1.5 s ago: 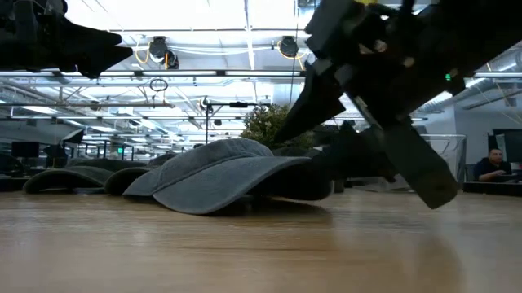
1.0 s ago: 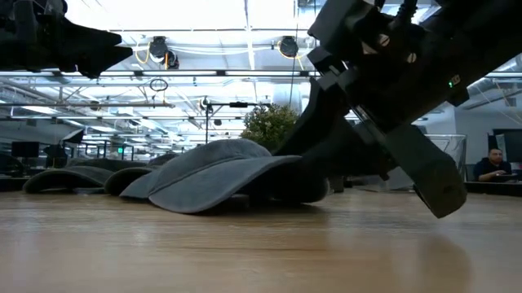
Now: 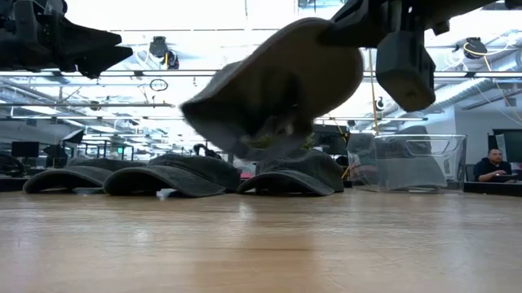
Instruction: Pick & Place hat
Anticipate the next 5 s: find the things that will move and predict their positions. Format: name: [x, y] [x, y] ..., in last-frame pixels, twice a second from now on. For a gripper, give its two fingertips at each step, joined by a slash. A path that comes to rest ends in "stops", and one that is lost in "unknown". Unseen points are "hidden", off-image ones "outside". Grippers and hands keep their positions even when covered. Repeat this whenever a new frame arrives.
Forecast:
gray baseball cap: [273, 88] [309, 76] [344, 64] [355, 45] [330, 14] [305, 2] [330, 31] [357, 51] [393, 73] [401, 78] [409, 73]
robot's right gripper: [325, 37]/[326, 37] [325, 31]/[325, 31] outside [407, 39]/[407, 39] outside outside outside [375, 20]/[375, 20] [405, 37]/[405, 37] [420, 26]/[420, 26] [433, 19]/[433, 19]

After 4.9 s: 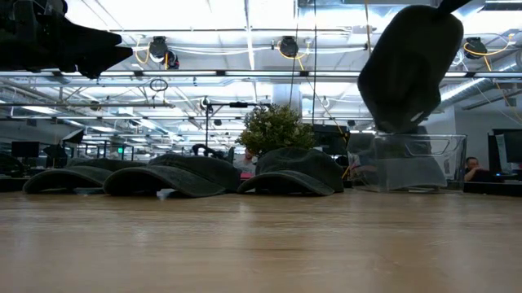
gray baseball cap: [409, 69] [408, 88] [407, 106] [406, 123] [405, 129] [405, 133] [405, 138] [402, 145] stops
clear plastic bin: [407, 163] [407, 163] [407, 163] [407, 163] [407, 163] [407, 163] [410, 163] [419, 163] stops
gray baseball cap: [397, 159] [397, 159] [397, 160] [397, 160] [397, 160] [397, 160] [399, 162] [407, 165] stops
robot's right gripper: [432, 19]/[432, 19] [435, 44]/[435, 44] [415, 94]/[415, 94] [427, 100]/[424, 95] [438, 85]/[436, 85] [398, 72]/[397, 76] [410, 120]/[410, 120] [424, 151]/[424, 151] [411, 132]/[411, 132] [380, 54]/[380, 54] [375, 50]/[375, 50]

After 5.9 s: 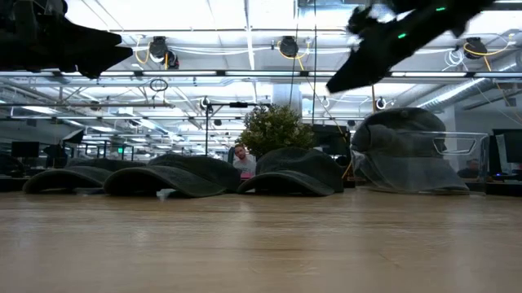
dark green baseball cap: [292, 172] [293, 173] [294, 175] [294, 151] [288, 116] [254, 40] [245, 20] [241, 15] [240, 8] stops
robot's left gripper: [134, 49]/[122, 37] [134, 49]/[122, 37] [134, 49]/[122, 37] [134, 49]/[122, 37] [132, 38]/[120, 22] [132, 40]/[116, 2] [152, 79]/[148, 43] [179, 59]/[174, 21] [226, 26]/outside [227, 25]/outside [227, 21]/outside
robot's right gripper: [329, 85]/[333, 88] [316, 144]/[323, 146] [310, 163]/[319, 164] [300, 151]/[301, 151] [300, 57]/[300, 57] outside outside outside outside outside outside

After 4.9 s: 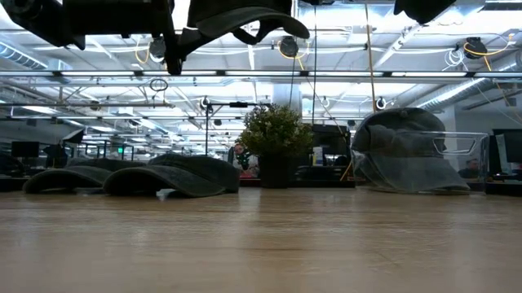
dark green baseball cap: [245, 7] [238, 5] [160, 22] [85, 33] [73, 13] [4, 53] hidden hidden hidden [12, 110] [11, 109]
robot's left gripper: [227, 26]/outside outside outside outside outside outside outside outside outside outside outside
robot's right gripper: outside outside outside [274, 1]/[277, 2] [274, 5]/[277, 6] [273, 5]/[276, 6] [273, 4]/[276, 5] [273, 4]/[276, 5] [273, 3]/[276, 4] [273, 3]/[276, 4] [270, 9]/[271, 10]

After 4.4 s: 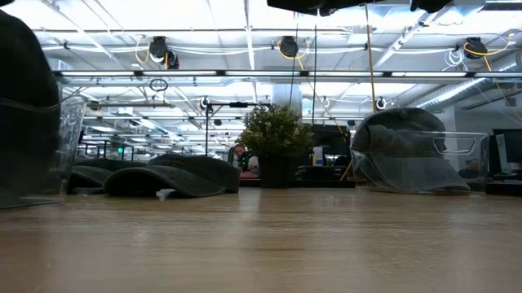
dark green baseball cap: [12, 110] [11, 109] [10, 108] [9, 109] [7, 114] [5, 120] [34, 75] [38, 34] [28, 71] [24, 106] [42, 129]
clear plastic bin: [29, 153] [29, 153] [29, 153] [28, 153] [24, 152] [20, 150] [38, 151] [42, 149] [51, 146] [55, 144] [59, 144]
robot's left gripper: outside outside outside [18, 57]/outside [34, 82]/outside outside outside outside outside outside [14, 95]/[6, 87]

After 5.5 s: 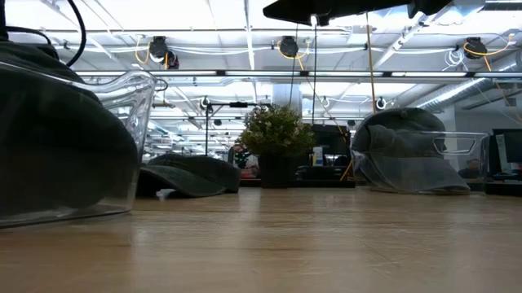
dark green baseball cap: [49, 132] [50, 131] [52, 130] [51, 118] [52, 125] [51, 135] stops
robot's left gripper: [7, 93]/[5, 87] [9, 94]/[7, 88] outside outside outside/[11, 34] [14, 104]/[32, 46] outside outside outside outside outside

